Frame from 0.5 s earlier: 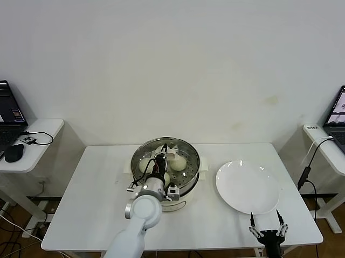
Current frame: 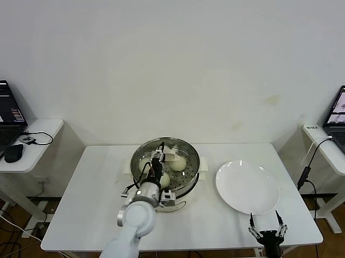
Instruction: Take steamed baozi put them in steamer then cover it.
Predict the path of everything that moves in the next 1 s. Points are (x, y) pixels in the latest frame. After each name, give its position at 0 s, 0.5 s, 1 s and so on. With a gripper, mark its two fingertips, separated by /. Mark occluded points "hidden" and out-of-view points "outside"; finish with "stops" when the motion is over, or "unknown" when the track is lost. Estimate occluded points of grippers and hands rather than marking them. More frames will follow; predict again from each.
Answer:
robot's left gripper: (164, 143)/(165, 151) (146, 152)/(156, 169) (112, 177)/(136, 186)
robot's right gripper: (276, 211)/(252, 213) (275, 212)/(251, 214) (270, 215)/(247, 218)

